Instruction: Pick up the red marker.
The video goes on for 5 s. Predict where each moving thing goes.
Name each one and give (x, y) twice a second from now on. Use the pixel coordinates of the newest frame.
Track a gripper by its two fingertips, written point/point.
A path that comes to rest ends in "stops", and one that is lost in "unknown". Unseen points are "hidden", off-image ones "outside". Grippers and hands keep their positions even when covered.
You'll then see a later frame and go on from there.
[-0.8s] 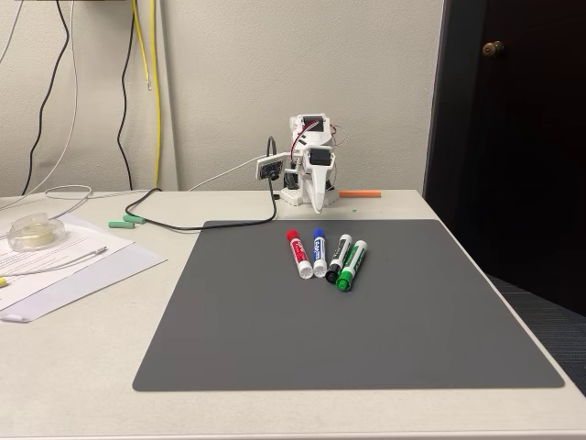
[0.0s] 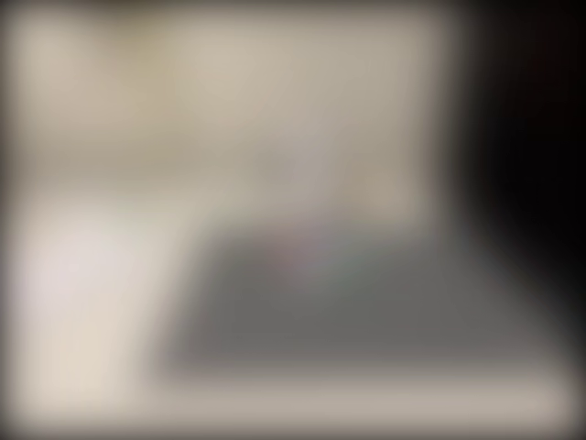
white robot gripper: (318, 211)/(319, 214) (318, 211)/(319, 214) (318, 211)/(319, 214) (316, 205)/(317, 207) (314, 199)/(315, 201) (312, 192)/(313, 195) (304, 185)/(307, 187) (270, 184)/(274, 183) (259, 205)/(266, 204) (277, 230)/(294, 231) (285, 249)/(308, 250)

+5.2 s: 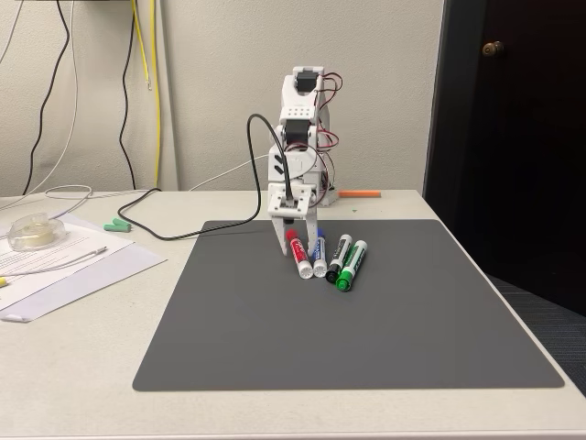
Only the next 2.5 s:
red marker: (299, 253) (294, 253) (293, 231) (317, 170) (338, 96) (318, 68)
white robot gripper: (285, 256)/(309, 257) (287, 262)/(303, 262) (285, 235)/(300, 242) (302, 174)/(321, 179) (334, 103)/(336, 94) (313, 75)/(313, 60)

